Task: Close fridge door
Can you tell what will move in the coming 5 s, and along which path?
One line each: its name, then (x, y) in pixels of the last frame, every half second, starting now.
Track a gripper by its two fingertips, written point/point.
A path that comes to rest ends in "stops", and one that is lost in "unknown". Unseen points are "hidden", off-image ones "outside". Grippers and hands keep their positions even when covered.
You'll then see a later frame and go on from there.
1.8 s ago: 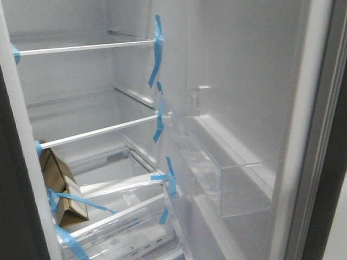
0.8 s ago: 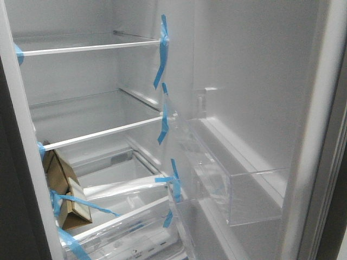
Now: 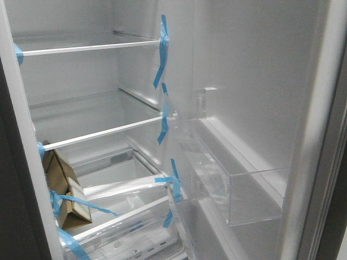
dark grey fridge door: (264, 130) (264, 130) (264, 130) (264, 130) (264, 130) (264, 130) (263, 130) (238, 128) (166, 124) (140, 122) (132, 121)

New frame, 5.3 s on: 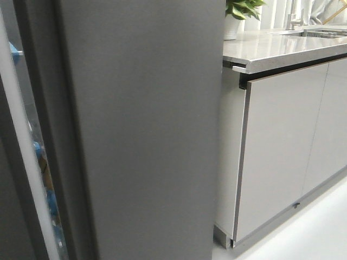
dark grey fridge door: (130, 121) (115, 123) (100, 126) stops
black robot gripper: outside outside outside (74, 4)/(73, 1) (73, 15)/(72, 6) outside outside outside outside outside outside

